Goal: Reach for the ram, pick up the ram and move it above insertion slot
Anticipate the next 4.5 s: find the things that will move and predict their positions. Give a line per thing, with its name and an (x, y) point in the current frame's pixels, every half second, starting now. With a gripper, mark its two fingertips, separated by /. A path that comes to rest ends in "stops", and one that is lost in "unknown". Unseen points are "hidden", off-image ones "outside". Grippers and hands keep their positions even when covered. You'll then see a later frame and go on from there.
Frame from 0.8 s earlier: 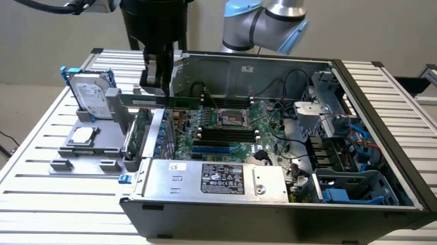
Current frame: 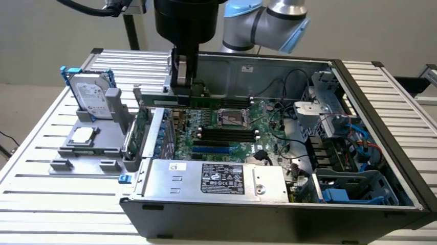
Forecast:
green RAM stick: (182, 101) (195, 102) (208, 101) (220, 99) (223, 94) (225, 90) (226, 87) (228, 86) stops
gripper: (184, 99)/(184, 101) (197, 100)/(197, 101) (211, 100)/(211, 101) (223, 98)/(223, 99) (227, 93)/(228, 94) (229, 89)/(229, 90) (230, 86)/(230, 87) (231, 85)/(231, 86) stops

